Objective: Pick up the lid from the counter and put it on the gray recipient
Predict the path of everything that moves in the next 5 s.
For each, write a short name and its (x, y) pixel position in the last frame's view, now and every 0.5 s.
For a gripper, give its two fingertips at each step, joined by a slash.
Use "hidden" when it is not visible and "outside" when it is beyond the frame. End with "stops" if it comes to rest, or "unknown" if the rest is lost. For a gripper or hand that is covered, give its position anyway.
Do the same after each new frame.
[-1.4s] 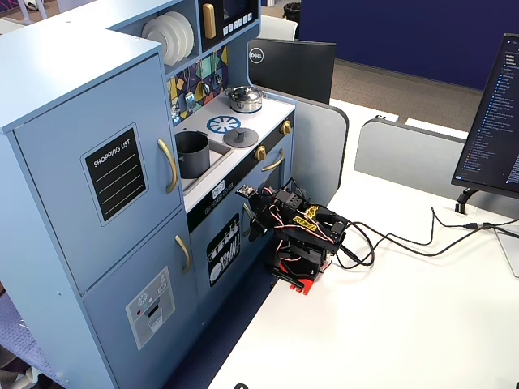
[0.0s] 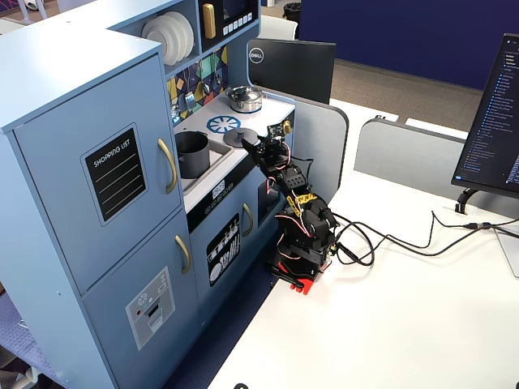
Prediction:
gray pot lid: (241, 138) (241, 138) (241, 138) (240, 138) (238, 132) (210, 116) (199, 125) (190, 135) (191, 141) stops
black robot gripper: (242, 140)/(257, 136) (237, 136)/(252, 132) (230, 134)/(245, 130) (226, 134)/(238, 129) (231, 126)/(237, 125) (204, 112)/(209, 109) (190, 122)/(195, 119) (179, 133)/(183, 129) (178, 141)/(183, 136) (177, 144)/(184, 134) (209, 169)/(211, 149)

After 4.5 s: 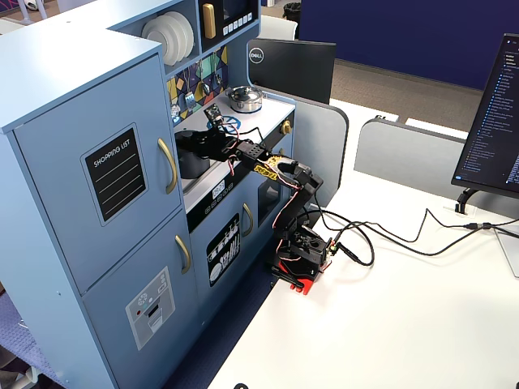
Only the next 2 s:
black robot gripper: (177, 144)/(184, 134) (209, 169)/(211, 149) (233, 221)/(236, 216) (251, 238)/(252, 237) (251, 239)/(253, 237)

